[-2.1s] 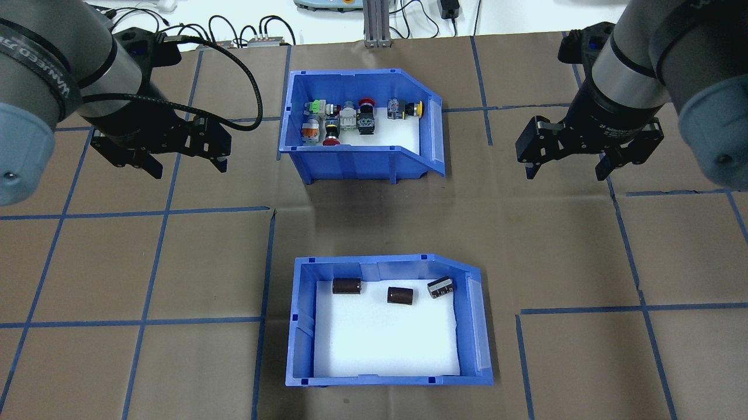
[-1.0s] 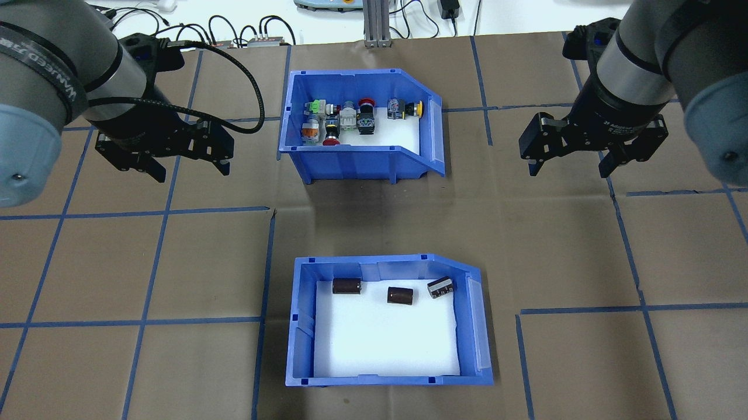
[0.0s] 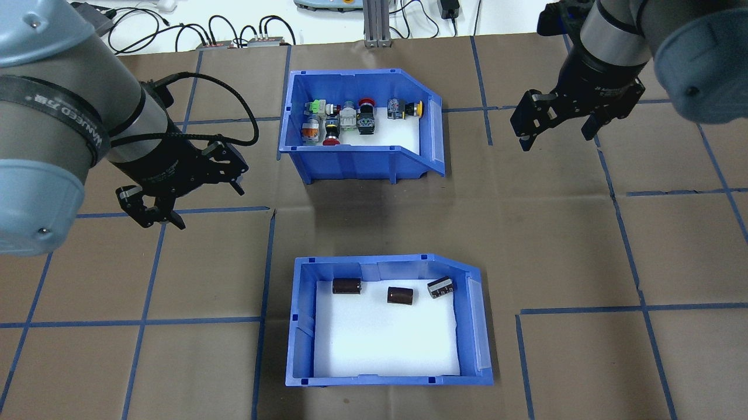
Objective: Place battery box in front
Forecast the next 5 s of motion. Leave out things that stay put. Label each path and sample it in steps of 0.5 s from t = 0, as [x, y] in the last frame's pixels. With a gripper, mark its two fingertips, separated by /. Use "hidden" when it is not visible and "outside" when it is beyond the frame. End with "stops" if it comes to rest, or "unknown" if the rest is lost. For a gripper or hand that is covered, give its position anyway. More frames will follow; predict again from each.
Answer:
blue bin with dark batteries: [389, 321] [389, 321] [389, 321] [389, 321] [389, 321] [389, 321] [389, 321] [386, 323] [382, 323] [385, 313] [349, 269]
blue bin with colorful push buttons: [362, 125] [362, 125] [362, 125] [362, 125] [362, 125] [362, 125] [362, 125] [362, 125] [368, 113] [382, 92] [454, 68]
robot's left gripper: [186, 223]/[240, 193] [238, 277]/[285, 236] [312, 337]/[340, 281] [349, 377]/[358, 316] [357, 395]/[360, 334] [360, 401]/[363, 341] [362, 399]/[365, 357] [377, 397]/[378, 385] [379, 391]/[379, 391] [378, 377]/[378, 377] [337, 330]/[337, 330]
robot's right gripper: [526, 146]/[584, 136] [512, 110]/[551, 83] [466, 103]/[486, 66] [397, 110]/[408, 72] [367, 127]/[373, 88] [335, 157]/[338, 119] [334, 175]/[336, 141] [341, 167]/[341, 155] [343, 151]/[343, 148] [370, 121]/[369, 119] [437, 97]/[436, 95]

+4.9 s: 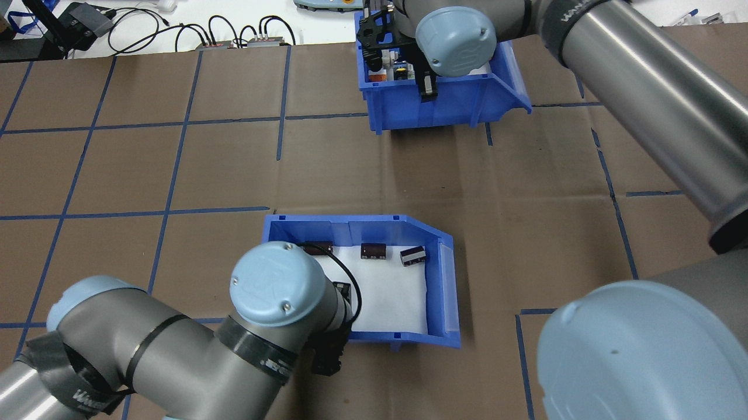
blue bin with dark batteries: [360, 280] [306, 218] [300, 158] [338, 128] [370, 117] [384, 118] [391, 120] [397, 126] stops
blue bin with colorful push buttons: [441, 69] [513, 68] [571, 77] [595, 114] [599, 153] [598, 164] [597, 167] [595, 200] [585, 216] [552, 236] [506, 246]
robot's left gripper: [346, 341]/[346, 341] [282, 272]/[282, 272] [282, 204]/[282, 204] [330, 165]/[330, 165] [363, 154]/[363, 154] [373, 156]/[373, 156] [384, 162]/[384, 158] [379, 176]/[387, 141] [362, 168]/[374, 130] [287, 165]/[323, 133] [203, 155]/[261, 140]
robot's right gripper: [425, 99]/[424, 96] [502, 95]/[501, 93] [564, 107]/[563, 104] [601, 149]/[600, 146] [609, 191]/[607, 188] [610, 205]/[608, 202] [609, 220]/[607, 216] [608, 249]/[606, 245] [597, 269]/[596, 265] [548, 286]/[547, 282] [498, 301]/[497, 297]

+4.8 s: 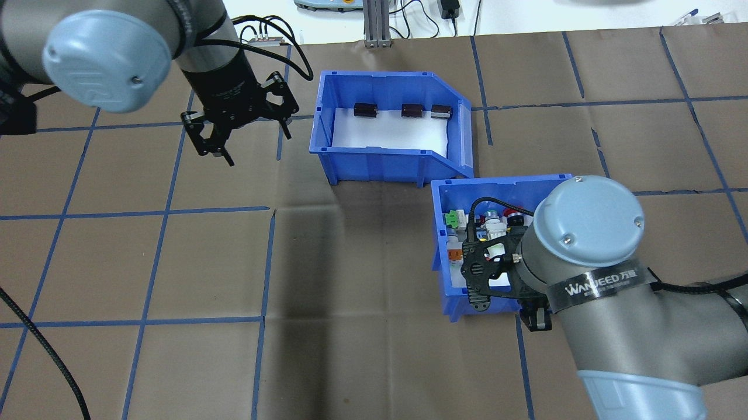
blue bin with colorful push buttons: [528, 245] [479, 248] [438, 253] [434, 262] [431, 268] stops
robot's left gripper: [237, 162]/[288, 139] [168, 149]/[228, 144] [133, 149]/[195, 146] [138, 153]/[198, 149] [144, 164]/[203, 161] [137, 157]/[197, 156] stops
robot's right gripper: [521, 297]/[520, 292] [460, 304]/[460, 300] [413, 310]/[413, 302] [412, 339]/[410, 286] [416, 337]/[415, 280] [444, 319]/[449, 259] [485, 255]/[508, 204] [523, 192]/[572, 165] [523, 133]/[584, 128] [518, 130]/[579, 133] [518, 127]/[578, 131]

